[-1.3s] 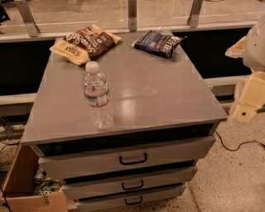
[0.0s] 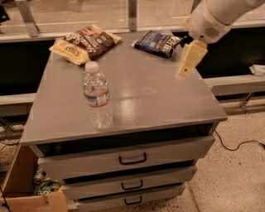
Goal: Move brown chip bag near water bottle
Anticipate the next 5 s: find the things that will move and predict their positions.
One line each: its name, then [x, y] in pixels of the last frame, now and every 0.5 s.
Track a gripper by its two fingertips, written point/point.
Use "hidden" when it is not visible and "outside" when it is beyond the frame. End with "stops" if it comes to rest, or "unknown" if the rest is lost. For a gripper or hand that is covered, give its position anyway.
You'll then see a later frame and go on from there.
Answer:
brown chip bag: [86, 44] [86, 44] [86, 44] [86, 44] [86, 44] [86, 44] [86, 44] [85, 44] [84, 42] [84, 40] [86, 38]
robot gripper with yellow fingers: [178, 78]/[182, 23] [161, 72]/[166, 21] [144, 67]/[151, 18] [123, 60]/[131, 17] [98, 56]/[109, 21] [79, 54]/[92, 26] [68, 56]/[84, 31] [74, 58]/[84, 36] [79, 58]/[84, 43] [82, 53]/[85, 43] [86, 46]/[88, 38]

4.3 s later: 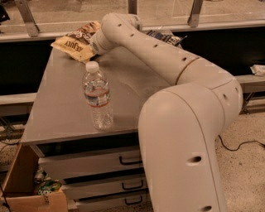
brown chip bag: [84, 41] [85, 39] [87, 39] [92, 43] [103, 53] [110, 60] [116, 65] [119, 68] [121, 71] [121, 73] [121, 74]
robot gripper with yellow fingers: [81, 55]/[84, 45] [84, 48]/[87, 40] [89, 46]/[92, 38] [97, 49]/[99, 41] [109, 60]/[111, 50] [115, 71]/[118, 58] [122, 79]/[125, 64] [128, 84]/[130, 68] [130, 87]/[132, 70] [131, 90]/[132, 71] [131, 93]/[132, 71]

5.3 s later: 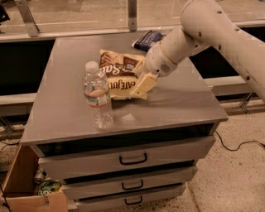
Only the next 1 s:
robot gripper with yellow fingers: [131, 95]/[132, 71] [141, 103]/[136, 63] [156, 102]/[151, 54]

